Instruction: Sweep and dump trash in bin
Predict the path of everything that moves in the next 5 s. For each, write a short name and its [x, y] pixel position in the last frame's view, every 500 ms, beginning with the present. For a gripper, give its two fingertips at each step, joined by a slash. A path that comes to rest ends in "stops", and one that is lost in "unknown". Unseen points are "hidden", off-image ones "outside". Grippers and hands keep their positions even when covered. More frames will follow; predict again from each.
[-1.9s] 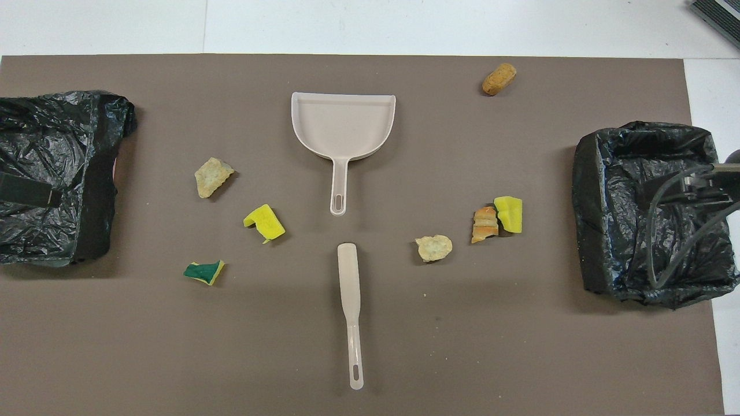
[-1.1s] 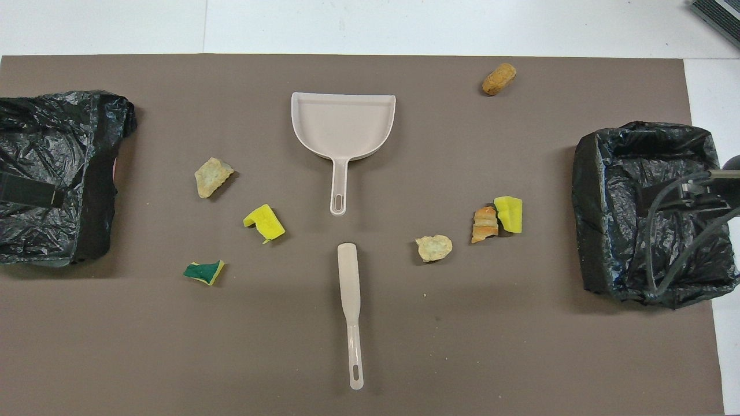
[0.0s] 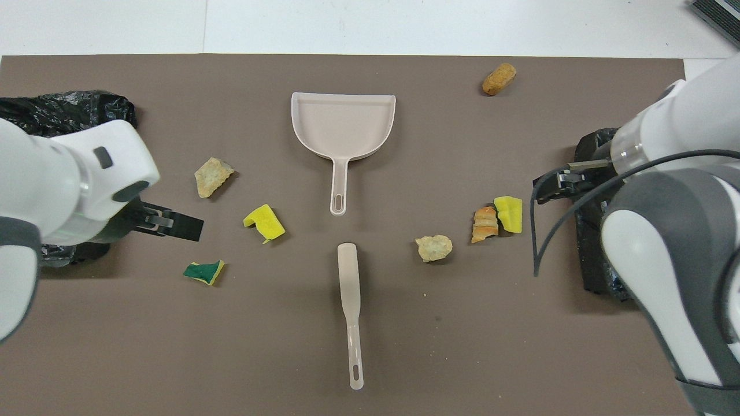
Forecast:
beige dustpan: [342, 136] [342, 136] [342, 136] [342, 136] [342, 136] [349, 137] [392, 124] [431, 127] [432, 162] [417, 197] [406, 217]
beige hand brush: [351, 312] [351, 312] [351, 312] [351, 312] [351, 312] [351, 312] [351, 312] [351, 312] [346, 310] [321, 292] [259, 253]
robot's left gripper: [193, 228]/[133, 215] [269, 269]/[213, 257] [307, 303]/[252, 290] [331, 328]/[279, 317] [354, 352]/[305, 343] [370, 342]/[324, 337] [369, 339]/[325, 336] [360, 340]/[333, 339] [352, 342]/[340, 342] [330, 322]/[318, 323] [271, 283]/[258, 285]
robot's right gripper: [597, 194]/[541, 197] [499, 173]/[449, 170] [418, 160]/[373, 153] [372, 172]/[330, 166] [355, 185]/[321, 182] [355, 184]/[341, 183] [404, 167]/[389, 167] [469, 168]/[455, 173] [484, 197]/[472, 206] [479, 227]/[468, 237] [472, 221]/[468, 237]

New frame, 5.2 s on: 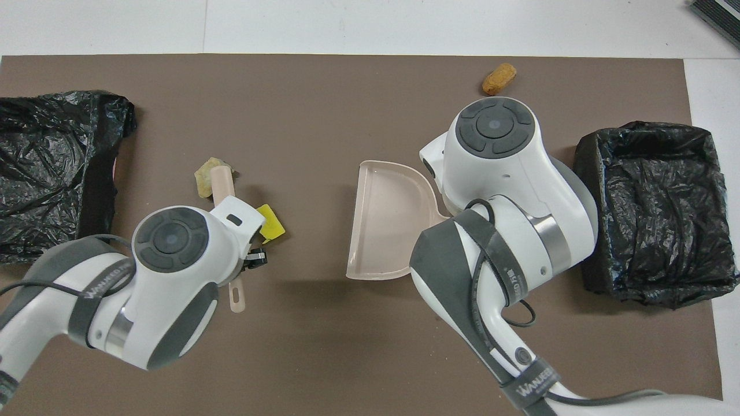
beige dustpan: [404, 223] [396, 230] [389, 236] [384, 240] [380, 246] stops
beige hand brush: [229, 236] [186, 216] [152, 201] [154, 200] [170, 207] [263, 236] [311, 260] [274, 280] [216, 294] [175, 304] [255, 295]
pale striped bread piece: [213, 177] [213, 177] [213, 177] [213, 177] [217, 178] [297, 199] [354, 218] [368, 223] stops
yellow sponge scrap: [265, 223] [265, 223] [265, 223] [265, 223] [267, 224] [306, 249] [336, 274] [343, 281] stops
green and yellow sponge scrap: hidden [205, 272] [205, 272] [205, 272] [205, 272] hidden [205, 272] hidden hidden [205, 272] [279, 275]
robot's left gripper: [240, 265]/[227, 267] [168, 234]/[155, 236] [154, 232]/[141, 233] [153, 230]/[141, 229] [167, 236]/[154, 235] [254, 259]/[243, 256] [323, 295]/[311, 292] [280, 313]/[266, 313] [208, 316]/[194, 321] [184, 330]/[170, 335] [263, 320]/[250, 322]
robot's right gripper: [469, 220]/[466, 235] [451, 223]/[450, 238] [448, 230]/[447, 244] [442, 232]/[442, 247] [440, 239]/[440, 254] stops

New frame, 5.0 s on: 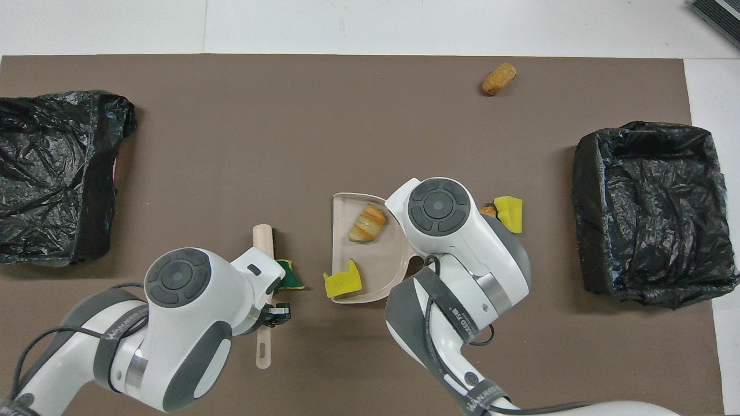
beige dustpan: [376, 248] [376, 248] [376, 248] [379, 245] [407, 233] [472, 216] [549, 208] [645, 221] [704, 224] [717, 212] [724, 209]
beige hand brush: [264, 294] [323, 290] [330, 299] [315, 337] [326, 369] [331, 373] stops
pale striped bread piece: [368, 223] [368, 223] [368, 223] [371, 220] [396, 208] [456, 192] [528, 185] [624, 199] [680, 202] [655, 194] [629, 194]
yellow sponge scrap: [343, 281] [376, 275] [390, 265] [393, 262] [422, 251] [488, 233] [565, 226] [662, 240] [722, 243] [705, 226] [676, 221]
green and yellow sponge scrap: [287, 275] [345, 272] [362, 269] [364, 266] [391, 254] [457, 237] [533, 230] [629, 243] [689, 243] [675, 228] [656, 226]
robot's left gripper: [270, 320]/[258, 322] [342, 321]/[330, 321] [332, 333]/[318, 333] [320, 369]/[306, 370] [335, 405]/[321, 407] [339, 407]/[326, 408] [341, 407]/[328, 408] [344, 403]/[318, 407] [341, 360]/[295, 365] [297, 263]/[247, 263] [209, 228]/[147, 225]
robot's right gripper: [437, 241]/[436, 256] [438, 242]/[437, 257] [437, 243]/[437, 257] [437, 242]/[436, 256] [471, 224]/[471, 240] [539, 195]/[541, 211] [626, 194]/[629, 211] outside outside outside outside

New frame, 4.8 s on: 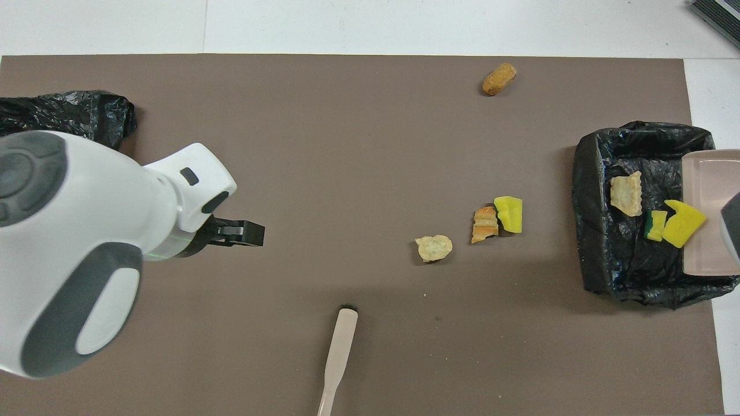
beige dustpan: [724, 213] [724, 205] [689, 195] [614, 177] [526, 157] [432, 149] [359, 147] [349, 148] stops
yellow sponge scrap: [683, 223] [668, 219] hidden [650, 228] hidden [650, 228] stops
green and yellow sponge scrap: [657, 225] [655, 226] [620, 213] hidden hidden [620, 213] stops
robot's left gripper: [254, 239]/[197, 236] [163, 222]/[96, 219] [145, 217]/[76, 214] [123, 220]/[53, 219] [124, 225]/[53, 224] [113, 224]/[43, 224] [99, 221]/[28, 223] [99, 221]/[28, 223] [99, 221]/[28, 223] [100, 221]/[29, 223] [106, 221]/[35, 222]
robot's right gripper: outside outside outside [712, 206]/[703, 222] [578, 218]/[562, 226] [454, 205]/[439, 207] [351, 201]/[337, 199] [367, 188]/[324, 181] [402, 217]/[352, 210] [409, 282]/[358, 271] [373, 338]/[324, 325]

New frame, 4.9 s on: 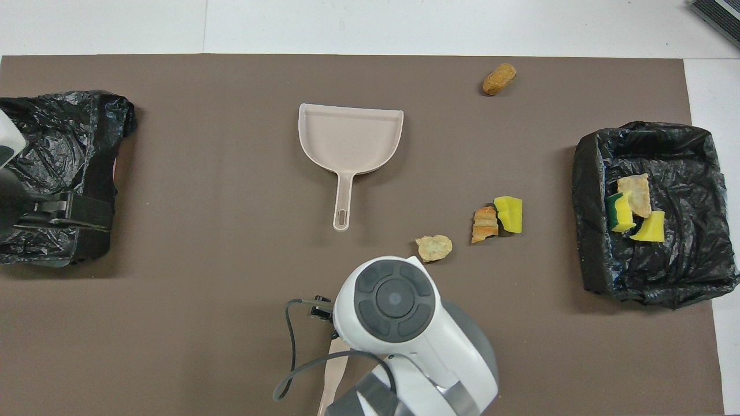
beige dustpan: [349, 148] [349, 148] [349, 148] [349, 148] [349, 148] [349, 148] [349, 147] [343, 140] [333, 142] [323, 200] [323, 242]
beige hand brush: [335, 372] [335, 372] [335, 372] [337, 373] [339, 372] [347, 360] [390, 335] [466, 315] [526, 278] [548, 207] [552, 146]
robot's left gripper: [104, 222]/[33, 223] [156, 199]/[88, 193] [265, 187]/[209, 179] [334, 187]/[285, 182] [348, 186]/[303, 182] [362, 198]/[321, 193] [355, 191]/[326, 187] [344, 181]/[330, 179] [320, 187]/[306, 182] [294, 237]/[282, 226] [281, 266]/[275, 252]
robot's right gripper: [382, 327]/[332, 314] [359, 373]/[313, 358] outside/[298, 404] outside/[313, 407] [332, 412]/[321, 408] [338, 394]/[326, 389] [382, 367]/[370, 361] [469, 348]/[455, 344] [540, 307]/[526, 305] [561, 228]/[547, 231] [566, 166]/[553, 171]

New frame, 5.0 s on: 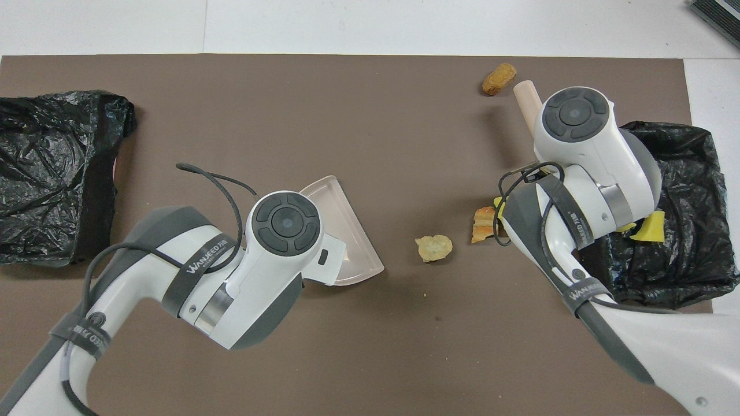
beige dustpan: [323, 242] [330, 253] [335, 261] stops
beige hand brush: [553, 148] [542, 116] [526, 102] [493, 139] [482, 165] [533, 171] [531, 216] [503, 233] [442, 239] [397, 255] [435, 218]
pale round food scrap: [434, 247] [434, 247] [434, 247] [434, 247] [434, 247] [434, 247] [434, 247] [429, 248] [395, 256] [366, 287] [360, 291]
orange striped bread piece: [484, 224] [484, 224] [484, 224] [484, 224] [484, 224] [484, 224] [483, 225] [468, 227] [414, 233] [371, 267] [365, 271]
yellow sponge chunk: [509, 214] [509, 214] [509, 214] [509, 214] [509, 214] [509, 214] [507, 215] [487, 225] [428, 228] [378, 253] [377, 249]
brown oblong nugget: [498, 79] [498, 80] [489, 90] [455, 128] [425, 161] [422, 165] stops
robot's left gripper: [281, 265]/[274, 251] [290, 283]/[285, 268] [290, 284]/[285, 269] [289, 285]/[284, 270] [288, 285]/[284, 270] [287, 282]/[282, 268] [286, 284]/[281, 270] stops
robot's right gripper: [566, 169]/[553, 173] [556, 119]/[544, 125] [542, 119]/[532, 125] [507, 157]/[497, 165] [496, 172]/[488, 181] [563, 190]/[553, 197] [550, 239]/[538, 242] [513, 258]/[501, 259] [449, 265]/[437, 265] [408, 282]/[396, 285] [440, 248]/[428, 250]

